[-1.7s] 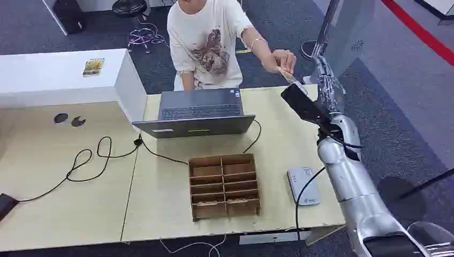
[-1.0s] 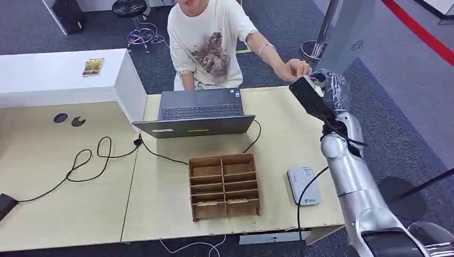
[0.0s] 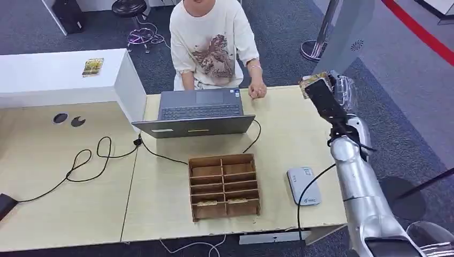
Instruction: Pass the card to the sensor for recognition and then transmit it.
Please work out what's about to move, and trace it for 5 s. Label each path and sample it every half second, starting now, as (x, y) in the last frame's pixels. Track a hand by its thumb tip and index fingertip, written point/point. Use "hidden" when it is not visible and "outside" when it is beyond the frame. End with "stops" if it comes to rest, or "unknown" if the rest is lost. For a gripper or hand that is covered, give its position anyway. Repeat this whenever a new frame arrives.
yellow printed card: (315, 85) (344, 97) (367, 119) (367, 141) (354, 155) (340, 166) (323, 175) (315, 177) stops
right robot hand: (320, 85)/(328, 74) (350, 96)/(360, 87) (373, 116)/(385, 108) (372, 138)/(383, 130) (358, 152)/(367, 144) (343, 162)/(351, 153) (326, 173)/(333, 164) (318, 175)/(326, 167) stops

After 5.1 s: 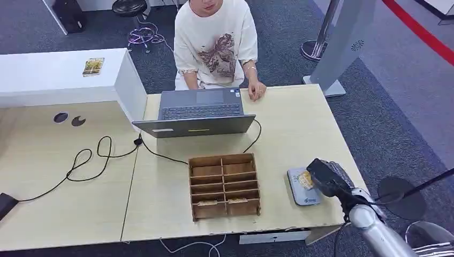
yellow printed card: (312, 178) (308, 177) (313, 168) (316, 154) (316, 131) (314, 104) (312, 84) (309, 77) (292, 75) (279, 73) (271, 72)
right robot hand: (314, 175)/(322, 166) (310, 173)/(317, 163) (316, 165)/(323, 155) (320, 152)/(327, 142) (319, 131)/(326, 120) (315, 104)/(322, 93) (311, 83)/(318, 73) (308, 76)/(314, 67) (292, 75)/(297, 64) (279, 74)/(284, 62) (273, 77)/(277, 58)
human hand on the right: (251, 97)/(255, 100) (251, 97)/(255, 99) (251, 97)/(255, 99) (251, 97)/(255, 99) (251, 97)/(255, 99) (251, 97)/(255, 99) (251, 97)/(255, 99) (254, 94)/(258, 97) (269, 80)/(269, 86) (275, 70)/(272, 79) (269, 69)/(266, 79)

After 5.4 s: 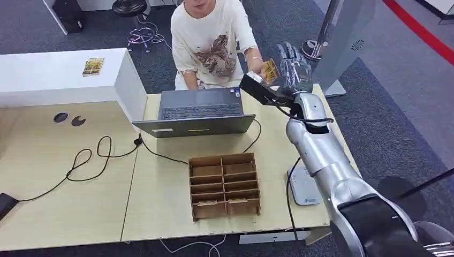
yellow printed card: (267, 72) (260, 82) (253, 89) (255, 89) (260, 89) (262, 89) (260, 88) stops
right robot hand: (269, 86)/(278, 45) (278, 76)/(311, 35) (301, 81)/(346, 42) (318, 115)/(365, 72) (329, 159)/(381, 110) (327, 184)/(383, 133) (316, 195)/(363, 145) (306, 202)/(336, 154) (297, 206)/(311, 160) (290, 209)/(294, 166) (282, 212)/(280, 172)
human hand on the right: (265, 70)/(265, 80) (258, 78)/(260, 88) (254, 83)/(256, 94) (258, 85)/(258, 94) (265, 88)/(263, 96) (265, 87)/(269, 93) (261, 83)/(270, 89) stops

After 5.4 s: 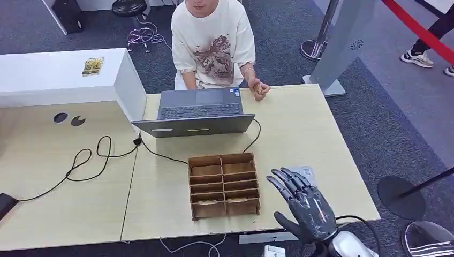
yellow printed card: (238, 202) (238, 202) (238, 202) (238, 202) (238, 202) (238, 202) (238, 201) (238, 201) (238, 200) (237, 199) (243, 193)
right robot hand: (276, 214)/(268, 177) (267, 212)/(259, 181) (258, 210)/(249, 185) (253, 211)/(245, 187) (249, 211)/(242, 190) (246, 212)/(240, 192) (244, 210)/(238, 193) (242, 207)/(238, 194) (240, 204)/(237, 195) (236, 202)/(236, 195) (248, 196)/(247, 190)

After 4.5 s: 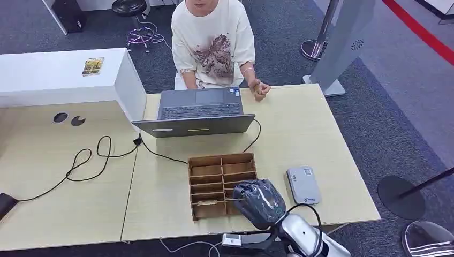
yellow printed card: (237, 199) (243, 193) (253, 186) (256, 156) (248, 116) (246, 92) hidden hidden hidden hidden hidden
right robot hand: (236, 202)/(236, 195) (248, 196)/(247, 190) (261, 188)/(260, 182) (264, 164)/(262, 158) (255, 121)/(253, 116) (246, 90)/(242, 84) (244, 78)/(242, 70) (249, 75)/(247, 67) (254, 77)/(253, 68) (255, 79)/(253, 69) (253, 85)/(259, 61)
human hand on the right: (258, 83)/(270, 88) (258, 83)/(270, 88) (258, 83)/(270, 88) (258, 83)/(269, 88) (258, 83)/(269, 88) (257, 83)/(268, 88) (256, 82)/(266, 88) (252, 83)/(261, 89) (242, 85)/(251, 94) (241, 84)/(248, 95) (242, 81)/(246, 90)

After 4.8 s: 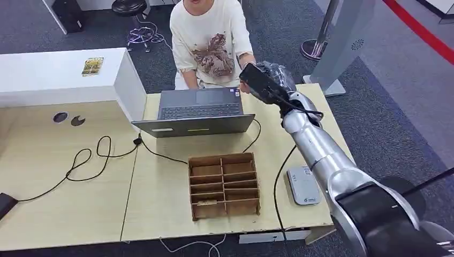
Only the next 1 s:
right robot hand: (253, 80)/(253, 68) (252, 92)/(267, 51) (272, 98)/(293, 49)
human hand on the right: (242, 82)/(246, 92) (243, 78)/(245, 88) (255, 84)/(262, 92)

